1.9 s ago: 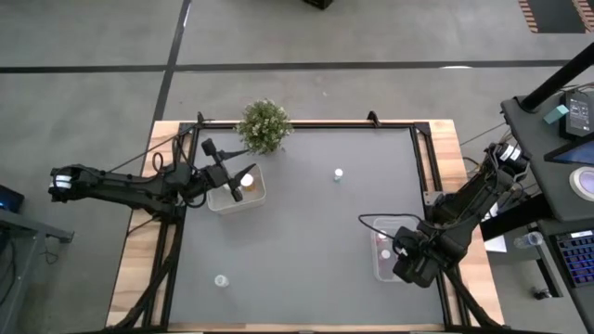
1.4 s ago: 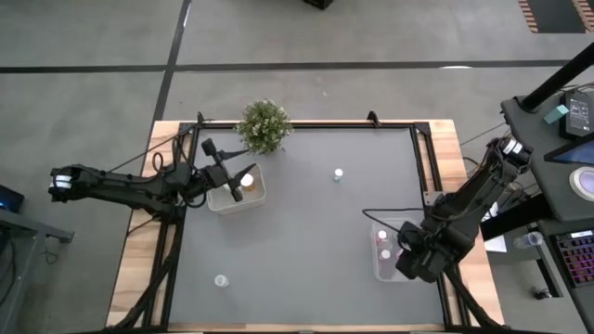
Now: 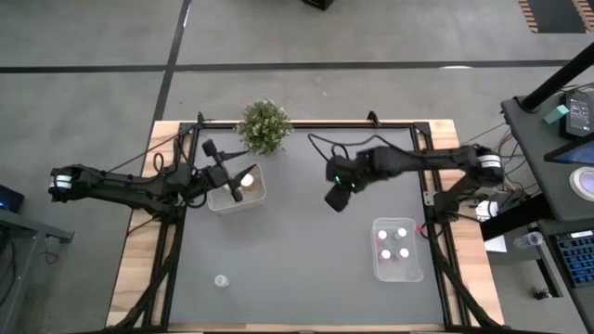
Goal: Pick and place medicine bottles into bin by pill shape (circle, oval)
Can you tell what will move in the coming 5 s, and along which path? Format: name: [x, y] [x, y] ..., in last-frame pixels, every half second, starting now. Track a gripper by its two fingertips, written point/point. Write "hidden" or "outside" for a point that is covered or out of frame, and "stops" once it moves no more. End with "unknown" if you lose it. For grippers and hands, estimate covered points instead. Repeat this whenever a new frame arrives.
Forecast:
robot's right gripper: [336, 193]/[344, 184] [335, 172]/[342, 164] [336, 171]/[343, 163] [334, 178]/[341, 170] [335, 177]/[340, 172] [336, 177]/[339, 172] [337, 180]/[341, 176] [358, 213]/[361, 207] [383, 244]/[386, 238] [402, 270]/[406, 264] [399, 269]/[403, 263]

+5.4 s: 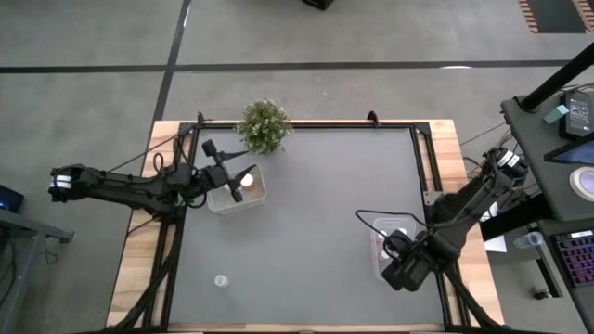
robot's left gripper: [248, 151]/[255, 163] [248, 151]/[255, 163] [248, 151]/[255, 163] [249, 151]/[255, 163] [249, 151]/[255, 163] [248, 151]/[254, 162] [252, 154]/[258, 165] [264, 172]/[266, 183] [279, 208]/[281, 217] [236, 271]/[244, 277] [212, 279]/[221, 285]
robot's right gripper: [397, 269]/[402, 264] [395, 270]/[400, 265] [395, 268]/[400, 264] [393, 269]/[401, 264] [396, 270]/[404, 263] [376, 246]/[382, 239] [334, 215]/[335, 204] [325, 204]/[324, 193] [332, 198]/[330, 188] stops

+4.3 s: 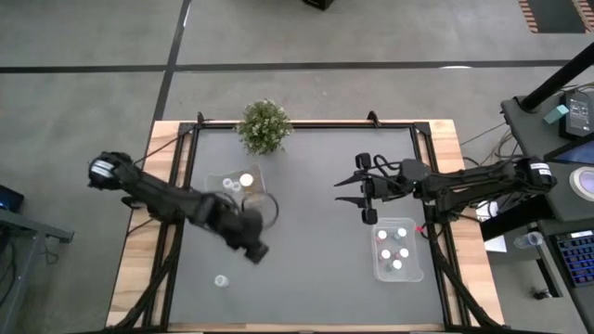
robot's left gripper: [254, 247]/[261, 253] [217, 280]/[226, 287] [215, 278]/[226, 285] [215, 280]/[228, 292] [218, 284]/[224, 289] [229, 279]/[233, 286] [235, 225]/[239, 232] [228, 189]/[230, 197] [218, 187]/[220, 194] [220, 192]/[222, 199] [222, 194]/[224, 200]

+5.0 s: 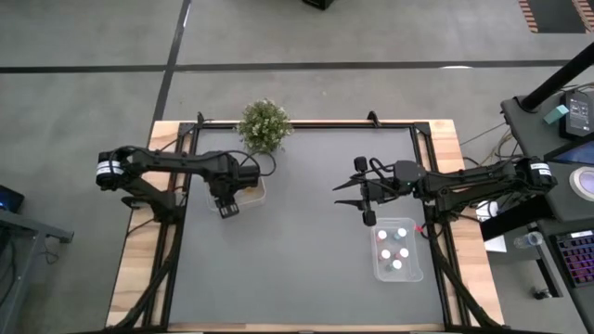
robot's left gripper: [222, 194]/[224, 200] [220, 195]/[223, 202] [223, 194]/[226, 201] [223, 192]/[226, 203] [228, 188]/[232, 200] [231, 188]/[235, 199] [234, 188]/[241, 193] [234, 196]/[239, 200] stops
robot's right gripper: [334, 200]/[332, 190] [334, 200]/[332, 190] [334, 200]/[332, 190] [334, 200]/[332, 190] [334, 200]/[332, 190] [334, 201]/[332, 190] [335, 180]/[336, 170] [335, 169]/[337, 159] stops

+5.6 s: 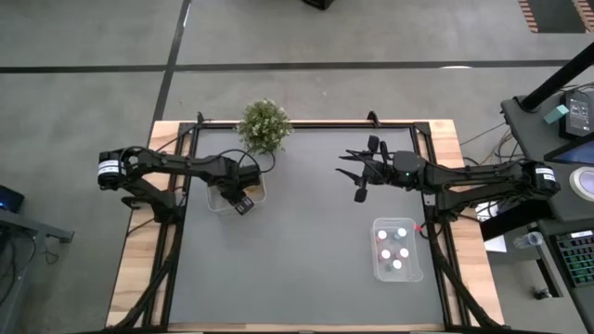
robot's left gripper: [235, 195]/[237, 198] [237, 192]/[237, 192] [236, 197]/[236, 198] [237, 195]/[240, 200] [236, 193]/[236, 200] [239, 195]/[237, 201] [240, 191]/[236, 201] [243, 191]/[239, 201] [243, 193]/[241, 198] [248, 186]/[246, 192] [248, 191]/[248, 197]
robot's right gripper: [336, 167]/[338, 157] [336, 167]/[338, 157] [347, 146]/[351, 137] [360, 118]/[367, 110] [360, 122]/[366, 114] [361, 120]/[368, 113] [361, 121]/[367, 113] [364, 121]/[371, 113] stops

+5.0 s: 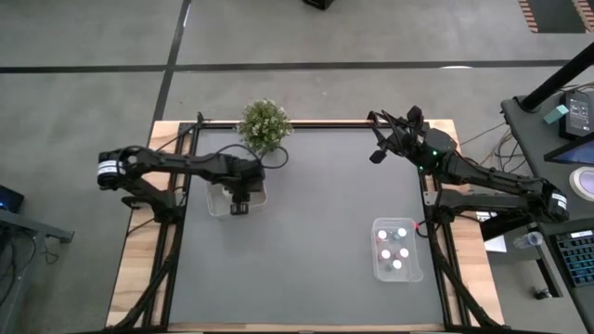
white medicine bottle: hidden hidden hidden hidden hidden hidden hidden hidden hidden [266, 167] [282, 166]
robot's left gripper: [248, 191]/[248, 197] [249, 189]/[249, 198] [251, 189]/[251, 201] [251, 192]/[251, 198] [252, 188]/[252, 192] [252, 190]/[252, 197] [255, 187]/[255, 199] [256, 191]/[256, 199] [253, 190]/[253, 197] [257, 173]/[257, 181] [289, 158]/[290, 168]
robot's right gripper: [368, 121]/[375, 113] [368, 122]/[375, 114] [368, 122]/[375, 114] [368, 122]/[375, 114] [368, 122]/[375, 114] [368, 122]/[375, 114] [368, 122]/[375, 114] [369, 121]/[375, 113] [369, 121]/[375, 113] [363, 128]/[368, 119] [334, 162]/[334, 152]

